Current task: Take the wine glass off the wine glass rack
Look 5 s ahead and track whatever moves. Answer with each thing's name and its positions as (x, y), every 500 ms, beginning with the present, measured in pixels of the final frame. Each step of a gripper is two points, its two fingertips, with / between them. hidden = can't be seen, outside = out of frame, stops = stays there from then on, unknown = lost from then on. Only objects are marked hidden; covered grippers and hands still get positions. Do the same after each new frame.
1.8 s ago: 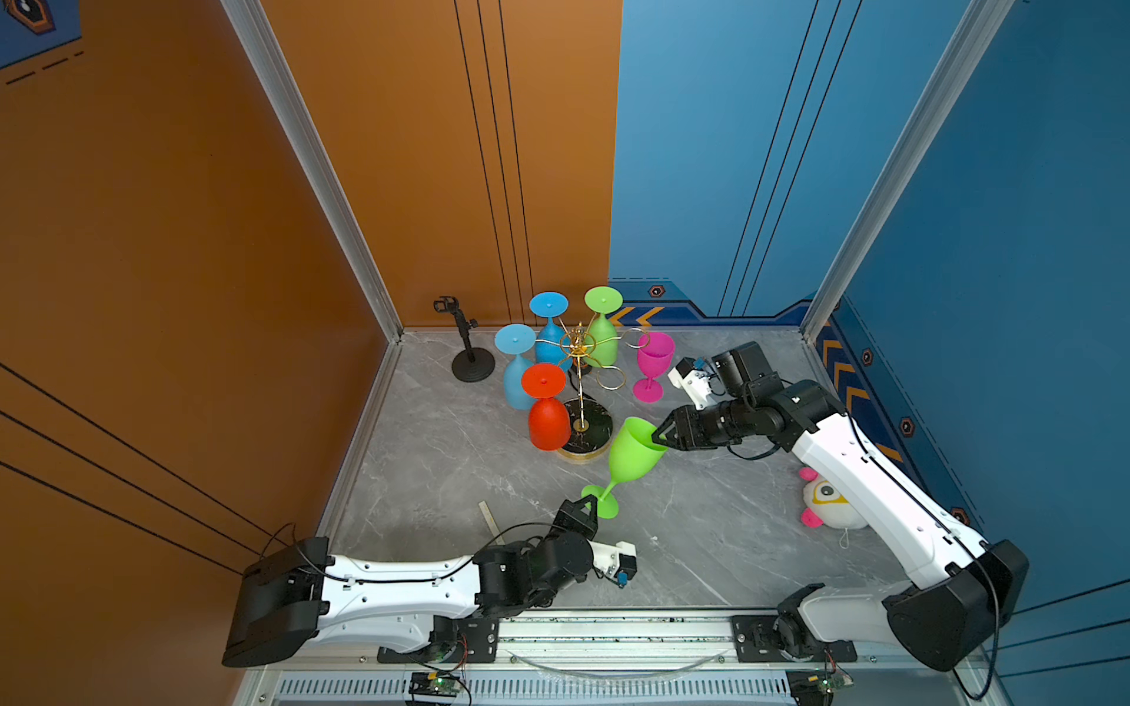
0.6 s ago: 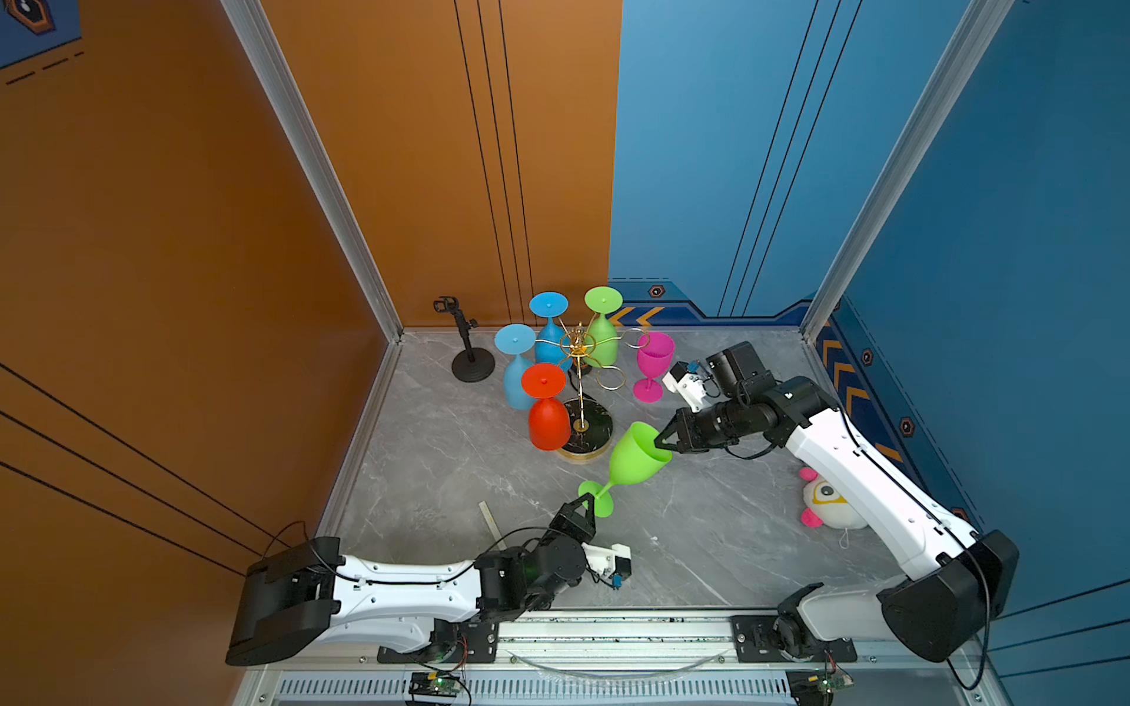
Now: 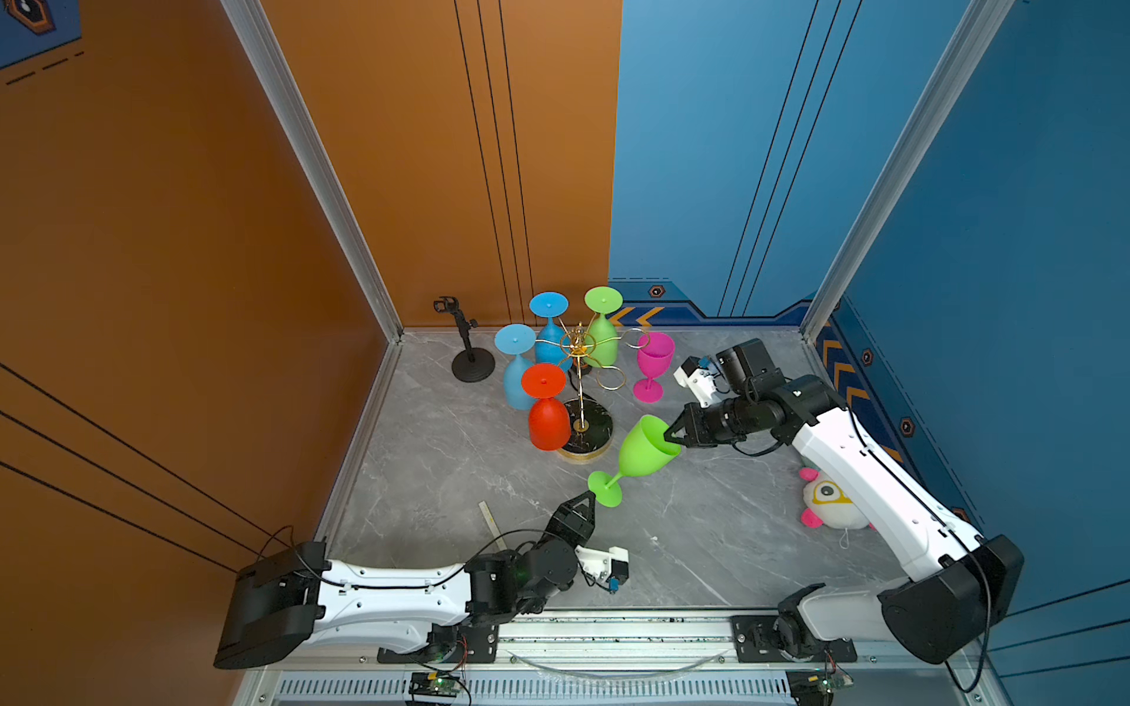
green wine glass: (641, 454) (676, 435) (691, 416) (693, 397) (694, 378) (692, 372) (690, 365) stops
robot's left gripper: (592, 494)/(585, 506) (570, 458)/(583, 500) (509, 436)/(551, 474) (466, 438)/(517, 454) (454, 440)/(505, 449) (457, 441)/(507, 449) (457, 441)/(508, 450) (458, 442)/(508, 450) (456, 442)/(505, 448) (456, 429)/(504, 430) (480, 409)/(515, 403)
robot's right gripper: (667, 437)/(667, 437) (706, 420)/(707, 419) (723, 400)/(725, 400) (724, 370)/(725, 370) (717, 364)/(718, 364) (715, 353)/(716, 353) (712, 352)/(716, 352) (703, 347)/(717, 348) (701, 333)/(740, 336) (698, 376)/(745, 376) (681, 424)/(722, 419)

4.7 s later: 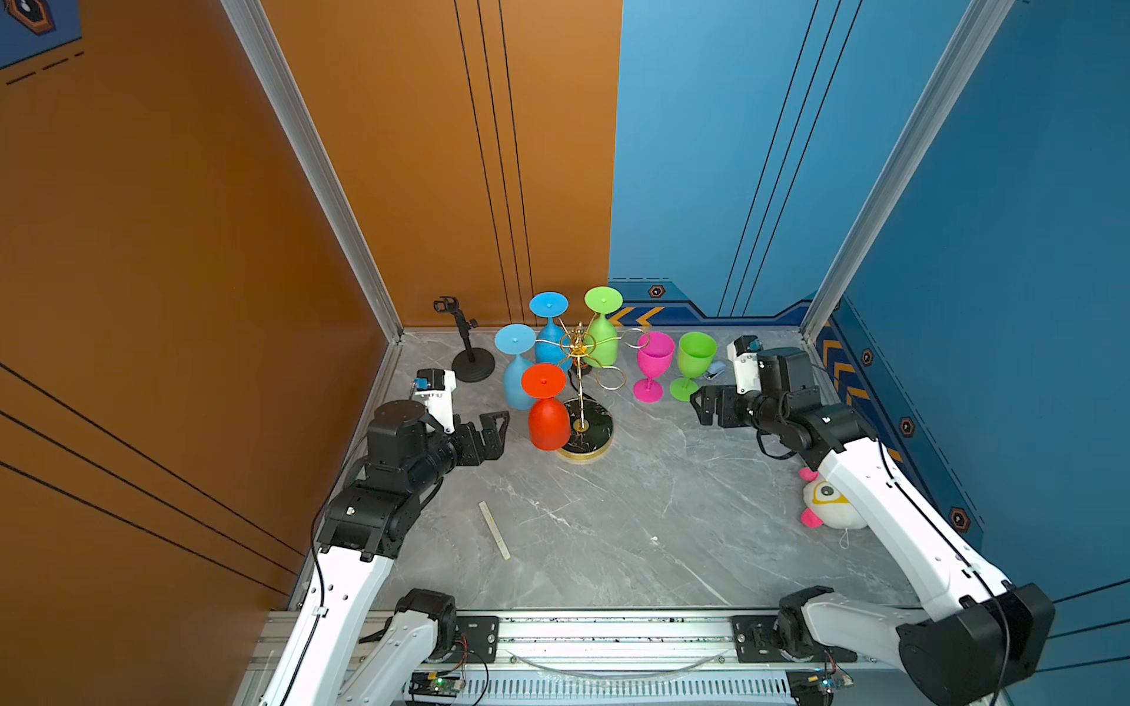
red wine glass: (547, 408) (547, 408) (547, 408) (547, 408) (547, 407) (545, 404) (545, 397) (550, 396) (554, 393) (554, 387) (550, 379)
robot's left gripper: (460, 418)/(507, 415) (495, 406)/(520, 398) (514, 389)/(526, 379) (522, 383)/(530, 375) (527, 384)/(531, 378) (528, 382)/(530, 380) (530, 379)/(531, 378) (531, 375)/(532, 374) (533, 370)/(533, 369) (534, 360)/(534, 358) (530, 357)/(530, 356)
robot's right gripper: (692, 398)/(736, 396) (678, 432)/(717, 426) (671, 438)/(709, 431) (671, 440)/(708, 433) (674, 440)/(712, 434) (677, 441)/(715, 435) stops

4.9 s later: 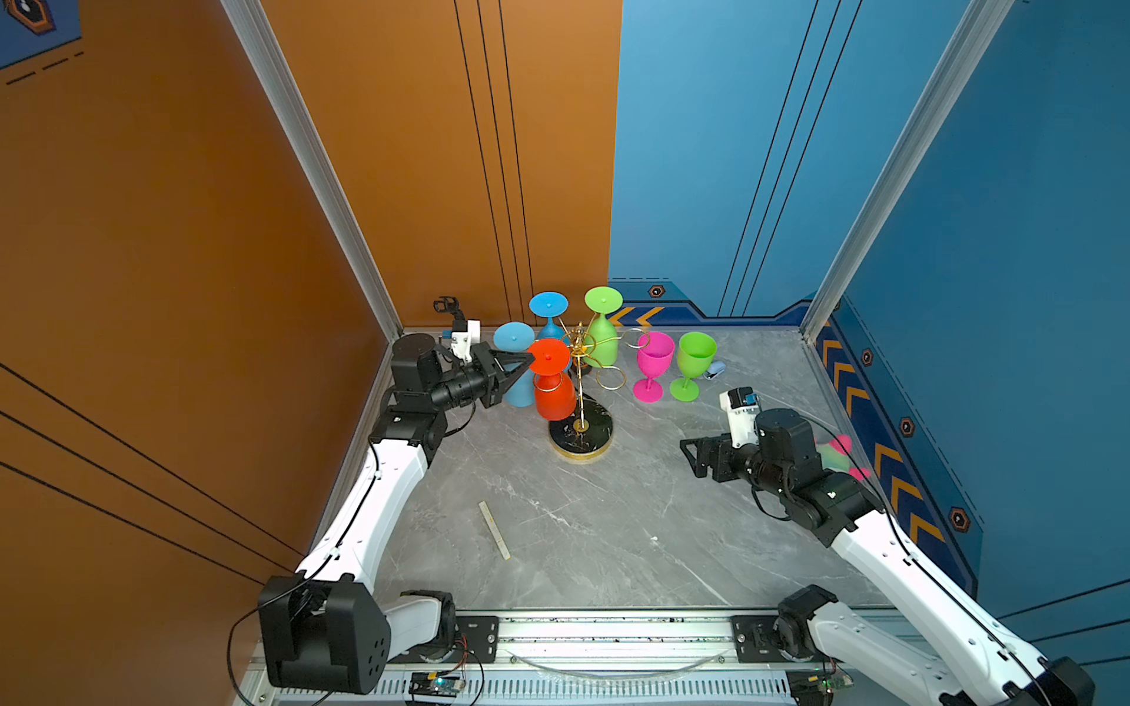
red wine glass: (553, 379) (540, 376) (523, 392) (533, 414) (578, 447) (612, 476) (612, 475) (609, 474) (618, 471) (621, 464) (624, 458)
robot's left gripper: (532, 358)/(532, 356) (518, 355)/(519, 354) (501, 375)/(501, 373) (505, 401)/(505, 400) (560, 434)/(560, 434) (603, 469)/(604, 469) (612, 500)/(612, 502) (603, 525)/(603, 528) (607, 519)/(607, 521) (603, 514)/(602, 516) (604, 508)/(603, 509)
robot's right gripper: (682, 444)/(720, 438) (683, 447)/(721, 442) (683, 447)/(721, 442) (682, 447)/(720, 443) (682, 450)/(720, 448) (684, 449)/(723, 450) (681, 445)/(720, 446) (669, 438)/(708, 437) (652, 422)/(688, 420) (643, 426)/(671, 424) (642, 432)/(659, 432)

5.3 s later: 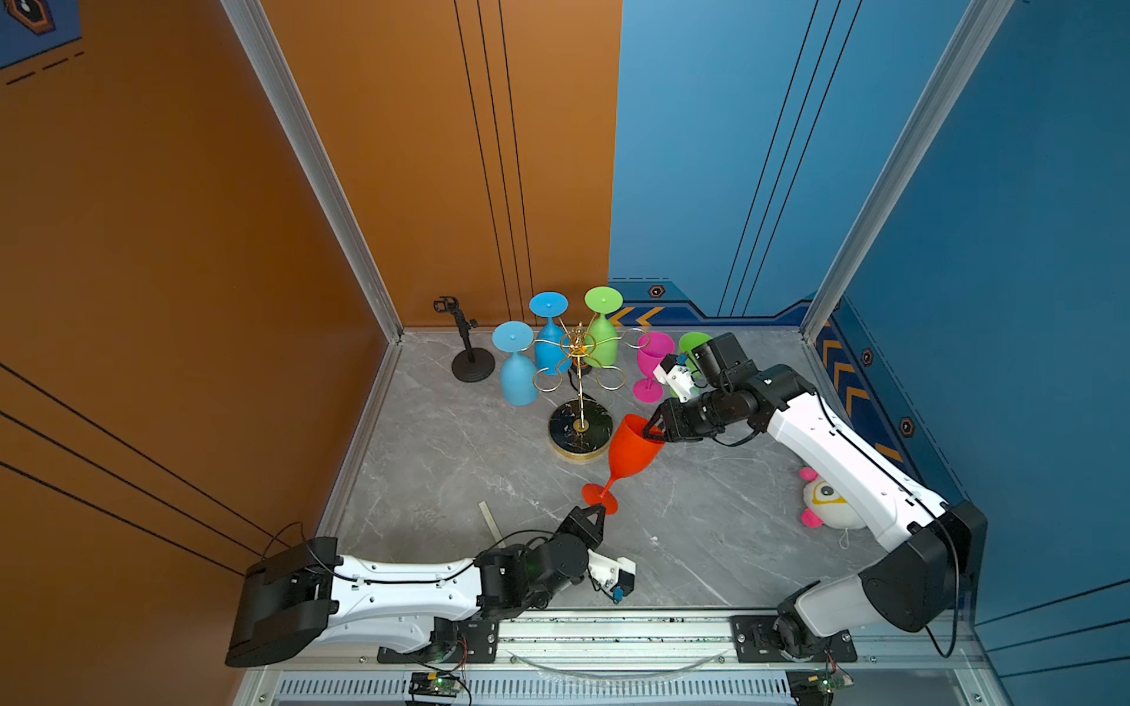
red wine glass: (625, 457) (625, 457) (626, 455) (632, 452) (653, 439) (659, 426) (658, 411) (656, 403) stops
robot's left gripper: (603, 507)/(602, 508) (599, 507)/(598, 508) (599, 506)/(595, 510) (601, 510)/(592, 520) (583, 484)/(585, 517) (520, 433)/(556, 470) (477, 419)/(527, 439) (453, 422)/(505, 429) stops
robot's right gripper: (644, 434)/(655, 434) (647, 435)/(650, 435) (650, 436)/(651, 436) (658, 430)/(659, 430) (679, 419)/(680, 419) (683, 407)/(684, 407) (679, 391)/(680, 390) (677, 383)/(678, 383) (674, 378)/(676, 378) (671, 377)/(676, 376) (664, 374)/(684, 372)

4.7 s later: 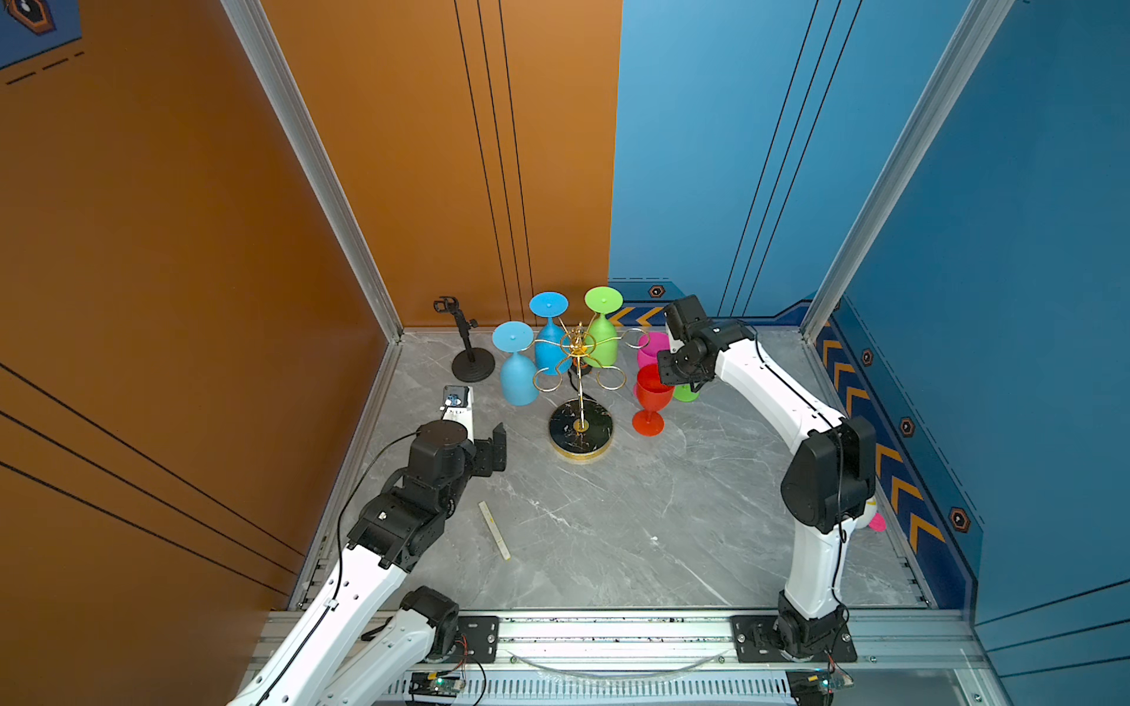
robot's left gripper: (449, 423)/(500, 426) (449, 424)/(499, 426) (445, 402)/(491, 398) (465, 371)/(498, 362) (480, 354)/(499, 341) (489, 347)/(501, 336) (495, 345)/(503, 337) (498, 341)/(501, 338) (499, 332)/(500, 331) stops
robot's right gripper: (668, 374)/(678, 373) (660, 370)/(698, 365) (671, 402)/(716, 395) (675, 430)/(715, 420) (677, 434)/(716, 425) stops

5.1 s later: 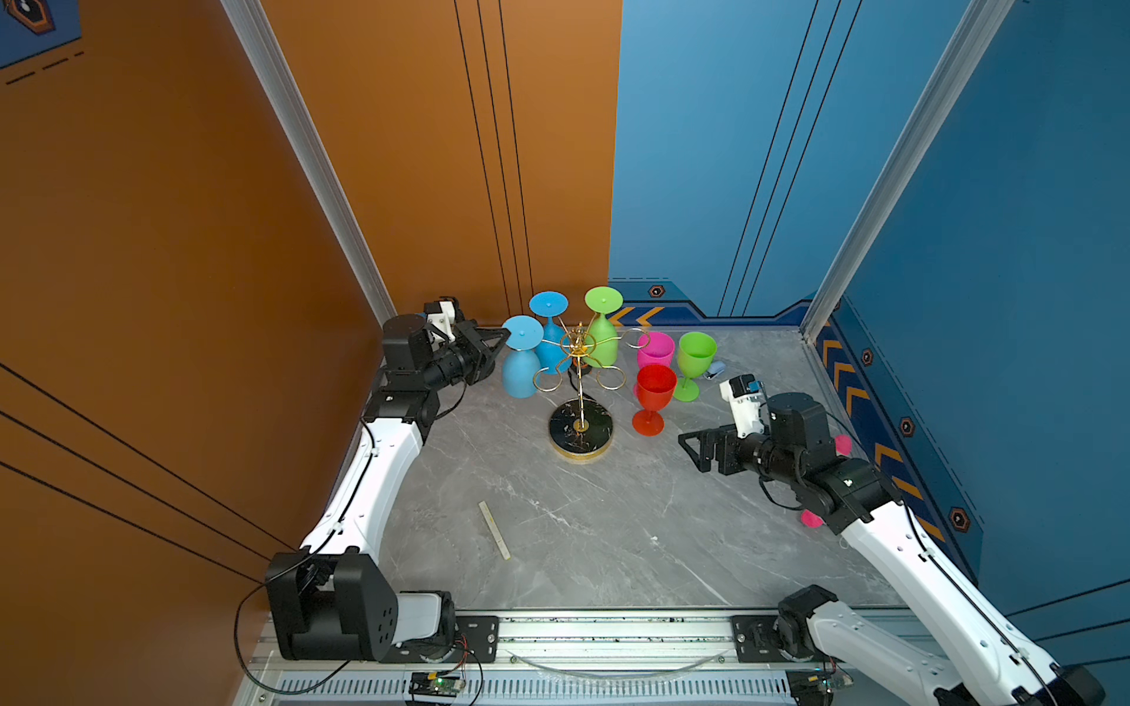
light blue wine glass: (523, 357) (528, 360) (535, 356) (531, 350) (524, 344) (496, 355) (477, 378) (496, 411) (558, 454) (586, 484) (598, 491)
robot's left gripper: (507, 333)/(508, 332) (514, 334)/(514, 333) (521, 327)/(521, 325) (522, 321)/(522, 319) (506, 317)/(507, 316) (474, 329)/(474, 327) (461, 356)/(462, 355) (483, 393)/(484, 392) (546, 445)/(547, 446) (593, 504)/(593, 506) (601, 530)/(601, 533)
robot's right gripper: (681, 439)/(719, 431) (681, 439)/(719, 431) (680, 441)/(718, 434) (682, 440)/(720, 433) (682, 441)/(720, 435) (681, 442)/(719, 436) (677, 440)/(713, 436) (672, 442)/(708, 441) (669, 443)/(705, 444) (661, 447)/(698, 449) (652, 440)/(686, 443)

